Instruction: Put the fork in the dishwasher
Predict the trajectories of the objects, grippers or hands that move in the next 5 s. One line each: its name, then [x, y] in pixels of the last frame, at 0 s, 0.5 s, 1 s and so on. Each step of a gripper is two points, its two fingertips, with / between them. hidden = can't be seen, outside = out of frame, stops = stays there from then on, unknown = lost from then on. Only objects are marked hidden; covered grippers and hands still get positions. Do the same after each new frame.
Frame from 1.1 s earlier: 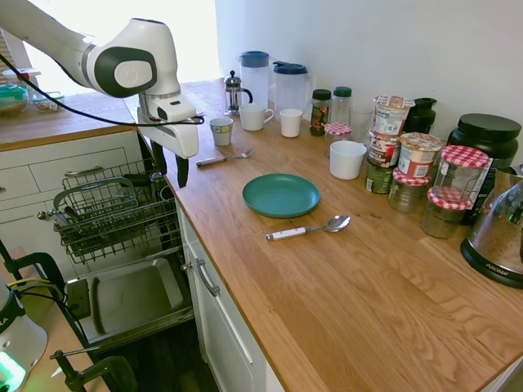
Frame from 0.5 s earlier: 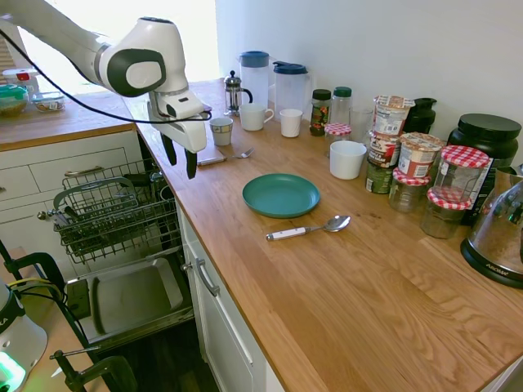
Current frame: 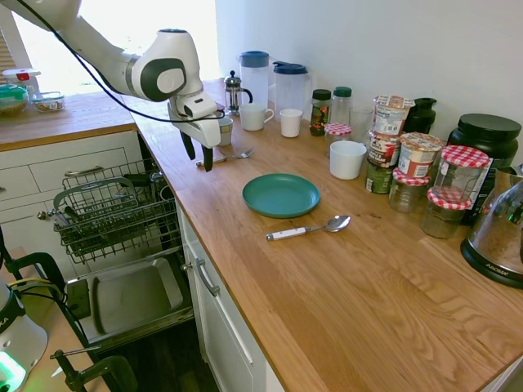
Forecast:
metal fork with white handle: [225, 158] [225, 158] [225, 158] [225, 158] [224, 160] [231, 160] [196, 140] [119, 150] [89, 155] [81, 168] [89, 179]
gripper: [210, 168]/[195, 158] [213, 163]/[200, 153] [214, 167]/[201, 157] [214, 166]/[203, 158] [214, 165]/[210, 161] [219, 163]/[218, 162] [186, 140]/[185, 139] [111, 138]/[108, 137] [82, 136]/[79, 136] [78, 154]/[75, 153] [90, 165]/[87, 165]

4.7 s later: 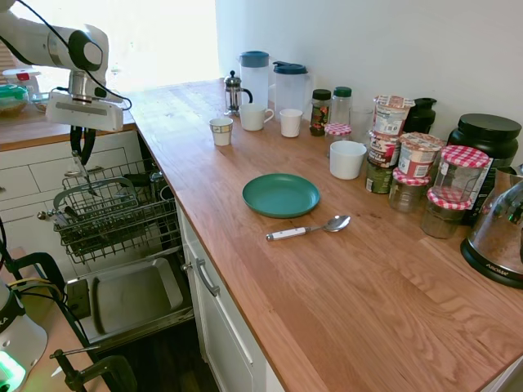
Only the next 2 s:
metal fork with white handle: [84, 174] [93, 183] [100, 192] [103, 198] [105, 199]
gripper: [84, 161]/[81, 160] [92, 169]/[89, 169] [101, 180]/[99, 180] [103, 188]/[101, 187] [105, 187]/[102, 187]

